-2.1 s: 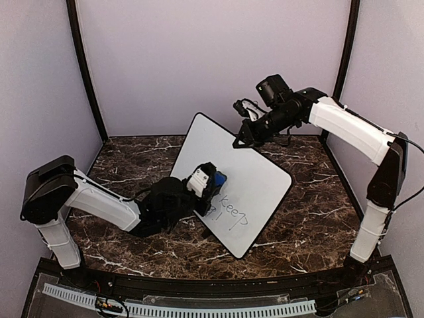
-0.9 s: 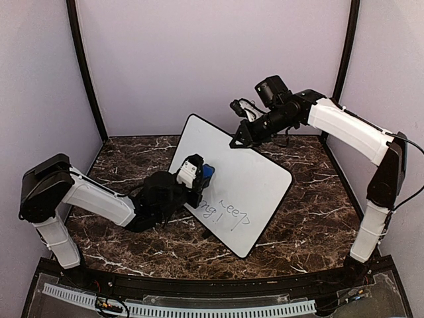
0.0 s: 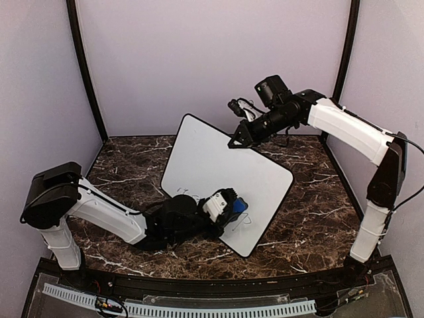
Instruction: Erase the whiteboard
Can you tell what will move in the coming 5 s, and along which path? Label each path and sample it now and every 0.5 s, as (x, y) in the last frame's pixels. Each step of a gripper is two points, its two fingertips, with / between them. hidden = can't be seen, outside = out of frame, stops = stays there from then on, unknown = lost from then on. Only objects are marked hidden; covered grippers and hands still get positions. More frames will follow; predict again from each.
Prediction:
blue eraser: (239, 206) (229, 196) (219, 186) (236, 208) (246, 219) (247, 217) (246, 213) (245, 209) (241, 212) (240, 214) (248, 208)
robot's left gripper: (233, 206)/(238, 213) (225, 201)/(230, 207) (212, 187)/(218, 192) (230, 210)/(234, 216) (240, 218)/(244, 225) (242, 206)/(246, 213) (244, 203)/(248, 210) (237, 208)/(242, 214) (228, 215)/(233, 220) (230, 215)/(236, 220) (241, 202)/(247, 208)

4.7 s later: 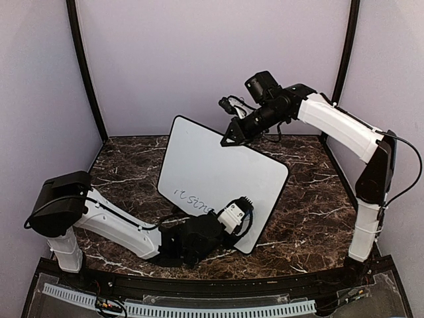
blue eraser: (246, 211) (250, 205) (236, 218) (238, 202) (241, 210) (248, 216) (245, 210) (235, 202) (224, 203) (227, 214) (227, 222)
robot's left gripper: (237, 208)/(243, 214) (240, 203)/(246, 209) (227, 218)/(233, 223) (230, 199)/(237, 204) (229, 212)/(235, 218) (245, 216)/(250, 223) (236, 207)/(241, 212) (227, 201)/(233, 206) (216, 203)/(222, 208) (221, 212)/(226, 218) (221, 222)/(226, 228)

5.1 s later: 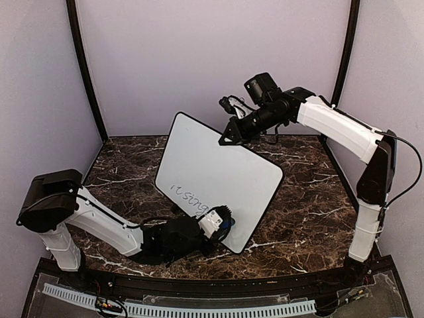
blue eraser: (227, 223) (214, 204) (221, 217) (215, 210) (201, 201) (160, 160) (167, 168) (165, 175) (166, 181) (168, 186) (174, 182)
robot's left gripper: (220, 220)/(225, 226) (208, 203)/(214, 208) (217, 220)/(222, 226) (208, 209)/(215, 214) (193, 201)/(200, 205) (157, 163)/(164, 164) (164, 170)/(169, 169) (164, 178)/(169, 176) (160, 191)/(165, 189) (168, 188)/(173, 186) (173, 185)/(177, 183)

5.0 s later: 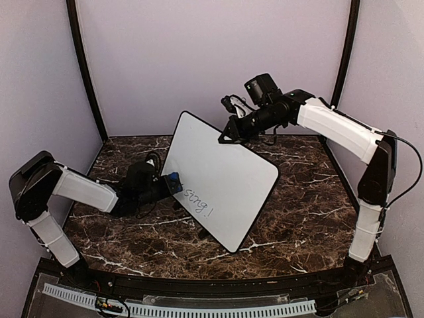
blue eraser: (174, 182) (174, 182) (172, 184) (170, 187) (174, 185) (184, 176) (177, 184) (176, 186) (175, 187) (177, 184) (175, 182)
robot's left gripper: (174, 184)/(178, 182) (167, 189)/(172, 187) (163, 196)/(169, 194) (168, 189)/(173, 187) (173, 187)/(178, 185) (183, 178)/(188, 176) (175, 188)/(180, 186) (167, 192)/(172, 190) (171, 191)/(176, 189) (177, 186)/(182, 183) (173, 183)/(179, 182)

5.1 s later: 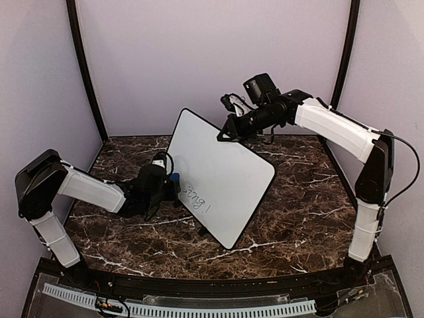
blue eraser: (174, 182) (179, 179) (183, 180) (177, 181) (184, 186) (189, 188) (176, 186) (198, 196) (194, 194) (190, 193) (198, 199)
robot's left gripper: (172, 183)/(178, 183) (176, 181)/(182, 183) (186, 184)/(192, 186) (171, 185)/(177, 187) (185, 189)/(190, 192) (189, 190)/(195, 193) (173, 189)/(179, 191) (196, 199)/(202, 203) (189, 194)/(195, 198) (187, 197)/(193, 201) (198, 204)/(203, 208)

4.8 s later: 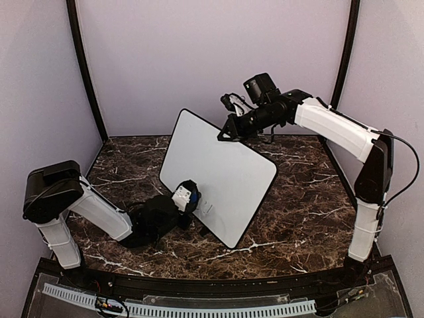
blue eraser: (194, 197) (202, 202) (191, 197) (197, 200) (185, 198) (191, 198) (186, 195) (182, 193) (188, 191) (195, 190) (199, 195)
robot's left gripper: (191, 199)/(197, 203) (197, 203)/(203, 208) (179, 195)/(184, 198) (196, 204)/(202, 209) (176, 199)/(181, 202) (187, 201)/(192, 205) (193, 200)/(199, 203) (178, 195)/(184, 198) (203, 203)/(209, 207) (207, 203)/(212, 208) (181, 190)/(187, 192)

